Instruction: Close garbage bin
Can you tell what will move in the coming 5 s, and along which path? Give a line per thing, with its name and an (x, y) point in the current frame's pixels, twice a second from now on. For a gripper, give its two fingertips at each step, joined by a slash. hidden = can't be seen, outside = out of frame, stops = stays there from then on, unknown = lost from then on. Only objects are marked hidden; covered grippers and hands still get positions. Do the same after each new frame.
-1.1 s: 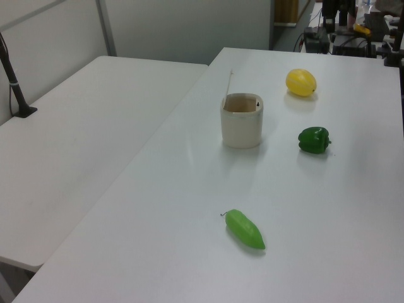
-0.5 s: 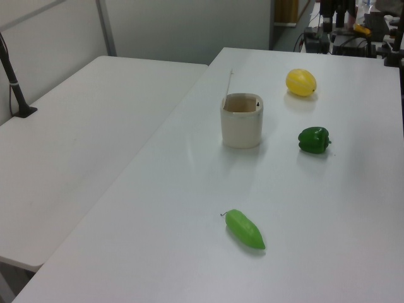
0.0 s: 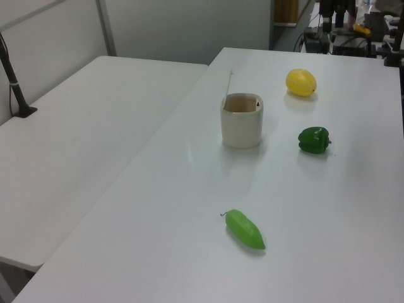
white garbage bin lid: (228, 89) (228, 89) (228, 89) (228, 89) (228, 89) (228, 89) (233, 91) (241, 101) stops
gripper: (340, 27)/(328, 32) (334, 35)/(329, 37) (316, 39)/(316, 39) (259, 38)/(259, 38) (224, 51)/(223, 52) (215, 70)/(215, 70) (235, 78)/(235, 78) (247, 96)/(247, 96) (249, 100)/(249, 100) (248, 101)/(248, 101) (249, 91)/(249, 92)

